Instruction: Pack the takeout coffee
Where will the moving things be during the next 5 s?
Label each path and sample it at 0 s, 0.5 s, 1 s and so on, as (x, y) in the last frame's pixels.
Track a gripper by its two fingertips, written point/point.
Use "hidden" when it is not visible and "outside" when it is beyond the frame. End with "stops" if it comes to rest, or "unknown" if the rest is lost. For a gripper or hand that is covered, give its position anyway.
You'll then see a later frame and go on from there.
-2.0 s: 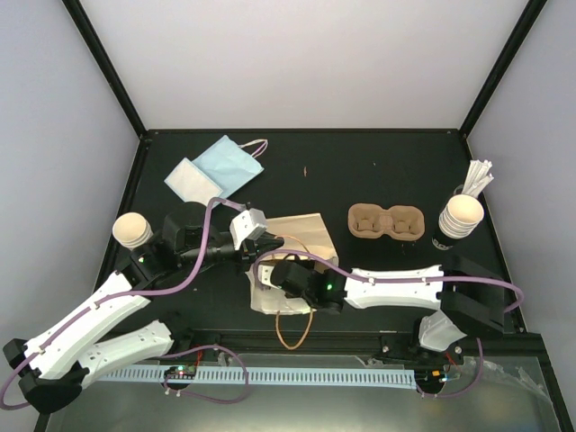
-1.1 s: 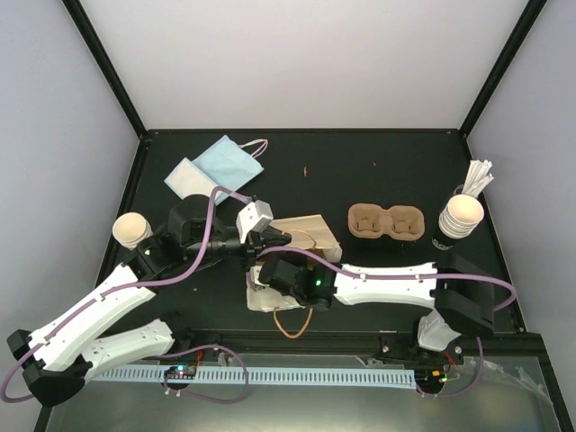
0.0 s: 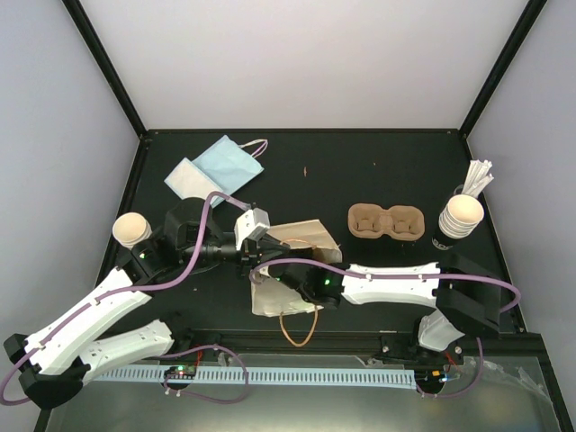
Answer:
tan paper bag with handles: (294, 268) (292, 269) (290, 274) (289, 273) (289, 273) (291, 272) (291, 271) (291, 271) (289, 273) (282, 273) (280, 269)
robot's right gripper: (288, 247)/(288, 247) (284, 252)/(284, 252) (287, 265)/(287, 265) (288, 274)/(288, 274) (288, 276)/(288, 276) (290, 273)/(290, 273) (294, 273)/(294, 273) (287, 279)/(287, 279) (276, 281)/(276, 281) (276, 271)/(276, 271) (279, 263)/(279, 263)

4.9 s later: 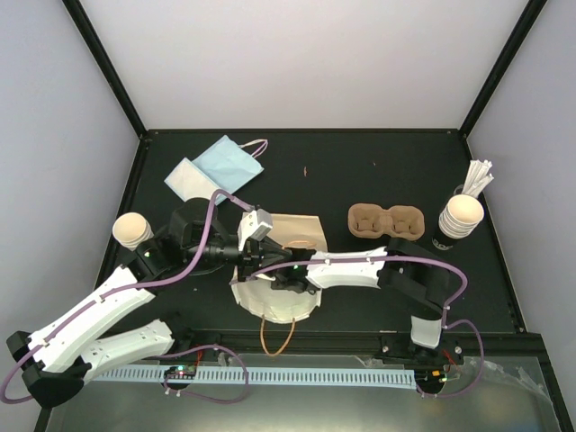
tan paper bag with handles: (280, 268) (284, 273) (288, 275) (290, 275) (290, 279) (284, 285) (278, 288) stops
robot's left gripper: (291, 256)/(291, 256) (290, 254)/(290, 254) (291, 256)/(291, 256) (290, 258)/(290, 258) (290, 263)/(290, 263) (278, 248)/(284, 265) (253, 242)/(271, 270) (230, 203)/(257, 228) (260, 237)/(272, 262) (256, 238)/(268, 269) (242, 253)/(248, 289)
robot's right gripper: (278, 263)/(278, 263) (286, 269)/(286, 269) (288, 277)/(288, 277) (281, 278)/(281, 278) (272, 279)/(272, 279) (274, 286)/(274, 286) (269, 285)/(269, 285) stops

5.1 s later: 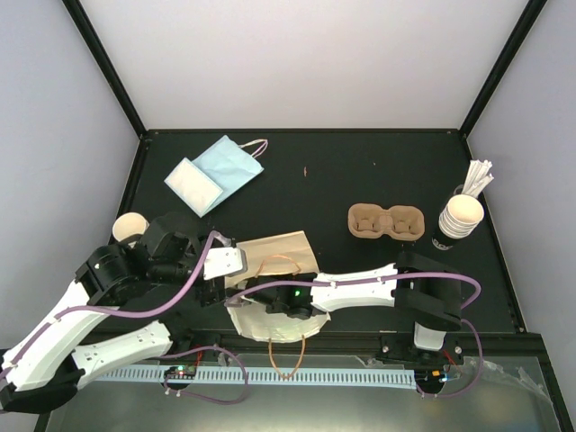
tan paper bag with handles: (275, 286) (276, 286) (275, 287) (269, 293) (269, 293) (282, 293) (278, 291) (274, 288) (274, 284) (278, 280) (287, 281)
robot's left gripper: (241, 258)/(246, 293) (255, 268)/(256, 282) (256, 266)/(256, 266) (253, 278)/(253, 278) (257, 284)/(257, 284) (262, 286)/(262, 286) (263, 283)/(263, 283) (260, 283)/(260, 283) (262, 281)/(262, 281) (266, 275)/(266, 275) (277, 259)/(277, 259)
robot's right gripper: (269, 283)/(269, 283) (271, 284)/(271, 284) (270, 283)/(270, 283) (259, 287)/(259, 287) (263, 283)/(263, 283) (274, 287)/(274, 287) (274, 284)/(274, 284) (266, 278)/(266, 278) (268, 266)/(268, 266) (275, 263)/(275, 263) (278, 267)/(278, 267)

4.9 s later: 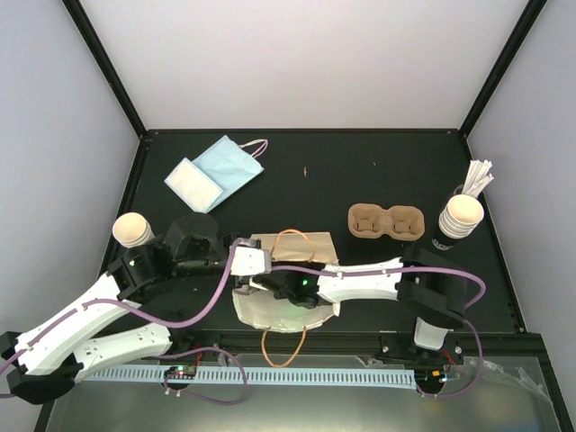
tan paper bag with handles: (286, 282) (291, 278) (292, 275) (292, 269) (295, 255) (297, 234) (289, 218) (286, 217) (281, 216) stops
brown pulp cup carrier: hidden hidden (286, 278) (285, 276) (289, 268) (293, 249) (285, 237) (283, 237) hidden hidden hidden
robot's left gripper: (275, 262)/(275, 262) (279, 246)/(279, 246) (273, 246)/(273, 246) (271, 235)/(271, 235) (272, 229)/(272, 229) (270, 206)/(270, 206) (265, 193)/(265, 193) (264, 195)/(265, 195) (245, 191)/(266, 196) (212, 184)/(247, 191) (211, 205)/(244, 214)
robot's right gripper: (277, 267)/(277, 267) (289, 276)/(289, 276) (287, 268)/(287, 268) (291, 235)/(291, 235) (324, 186)/(324, 186) (367, 174)/(372, 173) (362, 184)/(376, 182) (352, 193)/(370, 191) (340, 195)/(378, 190) (344, 191)/(383, 188) (342, 194)/(380, 193)

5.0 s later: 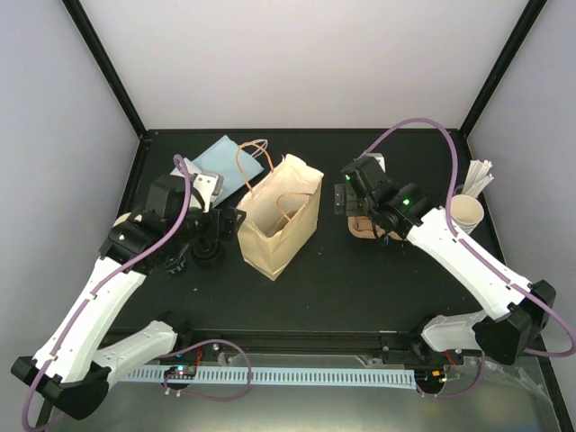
tan paper bag with handles: (279, 216) (279, 216) (279, 216) (276, 215) (268, 212) stops
robot's left gripper: (212, 206)/(245, 215) (217, 226)/(247, 234) (228, 255)/(251, 256) (235, 262)/(256, 260) (237, 264)/(258, 263) (232, 256)/(254, 256) (188, 233)/(221, 230) (171, 241)/(206, 232) (168, 245)/(202, 235) (171, 245)/(193, 235) (176, 250)/(191, 242)
robot's right gripper: (342, 194)/(380, 193) (338, 208)/(370, 210) (331, 238)/(331, 238) (312, 243)/(312, 243) (300, 214)/(300, 214) (321, 209)/(321, 209) (341, 211)/(341, 211) (353, 217)/(353, 217) (355, 224)/(356, 224) (352, 221)/(353, 221) (353, 217)/(354, 217)

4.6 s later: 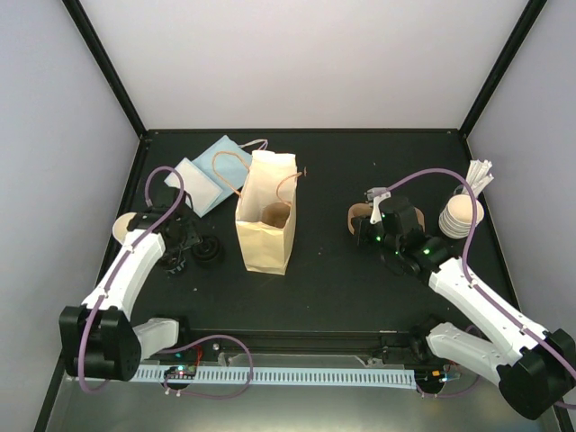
black coffee cup: (171, 259) (171, 259) (171, 259) (173, 260) (188, 259) (218, 272) (241, 285) (253, 287) stops
robot's left gripper: (172, 248)/(193, 238) (177, 250)/(189, 243) (182, 247)/(182, 247) (177, 249)/(178, 248) (185, 245)/(185, 245) (219, 265)/(219, 265) (249, 283)/(250, 283) (262, 287)/(262, 287) (262, 285)/(278, 291) (256, 269)/(276, 275) (205, 259)/(228, 259)
robot's right gripper: (352, 220)/(353, 220) (353, 217)/(355, 217) (353, 219)/(355, 218) (353, 218)/(355, 218) (349, 220)/(351, 220) (332, 236)/(334, 236) (329, 239)/(330, 239) (329, 237)/(331, 237) (332, 235)/(334, 235) (332, 234)/(334, 234) (338, 234)/(340, 234)

